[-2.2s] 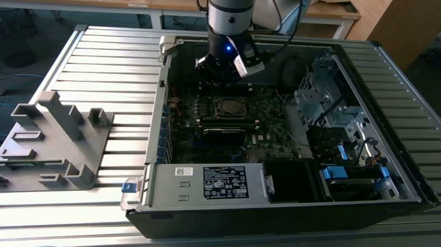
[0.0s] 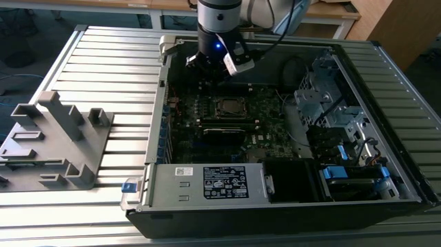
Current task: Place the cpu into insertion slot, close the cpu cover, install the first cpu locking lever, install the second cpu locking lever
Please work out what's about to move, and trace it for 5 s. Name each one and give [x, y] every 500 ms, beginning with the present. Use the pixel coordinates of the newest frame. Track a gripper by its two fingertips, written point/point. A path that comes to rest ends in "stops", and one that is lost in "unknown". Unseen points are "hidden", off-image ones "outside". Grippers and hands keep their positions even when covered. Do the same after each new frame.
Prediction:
gripper: [214, 93]/[214, 93] [212, 93]/[212, 93] [212, 92]/[212, 92] [212, 91]/[212, 91] [212, 91]/[212, 91] [209, 91]/[208, 91] [207, 91]/[206, 91] [206, 88]/[206, 88] [204, 87]/[204, 87] [203, 85]/[203, 85] [202, 82]/[202, 82]

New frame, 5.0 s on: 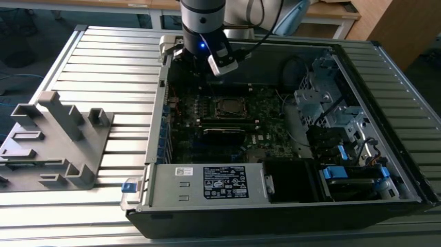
gripper: [202, 82]/[202, 82] [202, 81]/[202, 81] [202, 81]/[202, 81] [202, 82]/[202, 82] [202, 82]/[202, 81] [202, 81]/[202, 81] [202, 80]/[202, 80] [203, 80]/[203, 80] [206, 81]/[205, 81] [209, 81]/[209, 81] [214, 81]/[213, 81]

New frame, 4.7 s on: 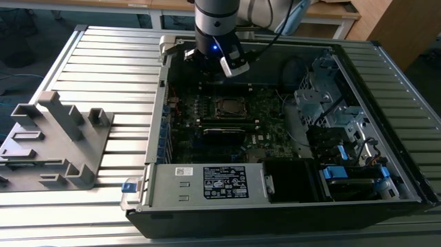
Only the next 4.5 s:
metal CPU locking lever: [216, 86] [220, 87] [225, 90] stops
gripper: [211, 81]/[211, 81] [215, 81]/[215, 81] [217, 81]/[217, 81] [217, 81]/[217, 81] [218, 82]/[217, 82] [221, 82]/[220, 82] stops

